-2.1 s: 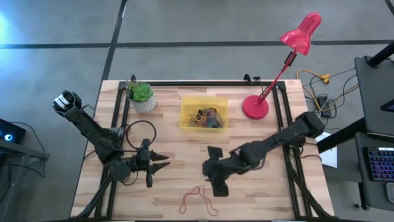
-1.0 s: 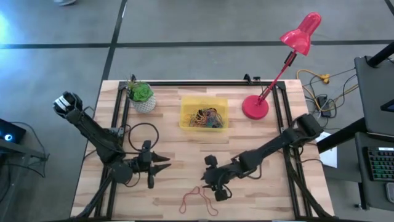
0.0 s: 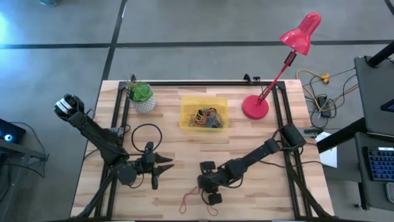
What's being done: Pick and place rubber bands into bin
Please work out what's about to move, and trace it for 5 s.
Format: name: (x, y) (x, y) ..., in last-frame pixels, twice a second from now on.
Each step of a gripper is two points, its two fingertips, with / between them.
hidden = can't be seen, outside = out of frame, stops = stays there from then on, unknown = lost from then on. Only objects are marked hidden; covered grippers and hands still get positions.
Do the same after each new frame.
orange rubber band: (209, 201) (209, 201) (209, 201) (208, 201) (205, 197) (199, 183) (194, 155) (190, 124) (194, 122) (197, 120) (199, 119)
robot's right gripper: (204, 188)/(203, 184) (202, 190)/(202, 187) (201, 191)/(201, 191) (201, 189)/(201, 189) (197, 187)/(197, 187) (193, 174)/(193, 174) (191, 146)/(191, 146) (194, 115)/(194, 115) (204, 98)/(204, 98) (208, 98)/(209, 98) (208, 103)/(211, 99)

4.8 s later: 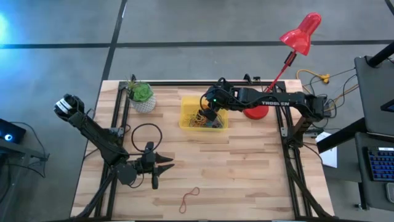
robot's left gripper: (174, 160)/(175, 164) (174, 160)/(175, 164) (176, 172)/(176, 176) (184, 190)/(183, 193) (191, 191)/(191, 195) (191, 189)/(192, 192) (189, 190)/(190, 194) (189, 189)/(190, 196) (188, 189)/(189, 193) (189, 193)/(189, 195) (188, 194)/(188, 194)
robot's right gripper: (209, 101)/(211, 98) (203, 122)/(205, 116) (203, 156)/(203, 150) (210, 177)/(211, 173) (219, 185)/(219, 181) (227, 189)/(227, 185) stops

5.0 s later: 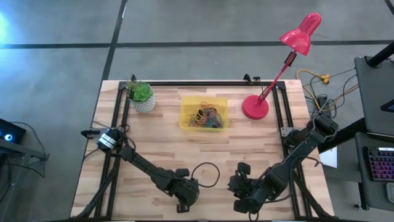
red rubber band: hidden hidden hidden (195, 163) (200, 133) (202, 114) (200, 112) stops
robot's left gripper: (188, 194)/(188, 194) (192, 190)/(192, 190) (199, 178)/(199, 178) (202, 151)/(202, 151) (204, 119)/(204, 119) (201, 103)/(201, 103) (199, 100)/(199, 100) (199, 99)/(201, 103) (191, 91)/(193, 95) (183, 95)/(184, 98) (179, 117)/(178, 122)
robot's right gripper: (227, 188)/(228, 186) (227, 189)/(227, 186) (227, 189)/(227, 187) (225, 184)/(225, 182) (222, 179)/(222, 177) (218, 172)/(219, 170) (211, 167)/(212, 165) (209, 164)/(210, 161) (209, 145)/(210, 142) (225, 134)/(225, 132) (243, 134)/(242, 132)

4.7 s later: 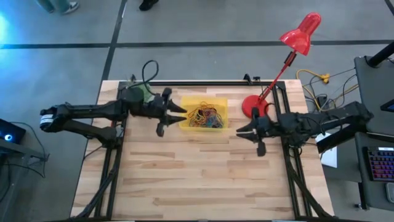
robot's left gripper: (188, 110)/(187, 115) (170, 119)/(169, 125) (156, 124)/(155, 129) (152, 129)/(150, 134) (150, 136)/(148, 141) (150, 139)/(148, 144) (158, 135)/(157, 140) (160, 137)/(159, 142) (161, 138)/(160, 143) (158, 137)/(156, 142) (157, 137)/(156, 142)
robot's right gripper: (234, 133)/(234, 131) (245, 134)/(245, 131) (249, 127)/(249, 125) (254, 127)/(254, 125) (251, 128)/(251, 126) (250, 128)/(250, 126) stops

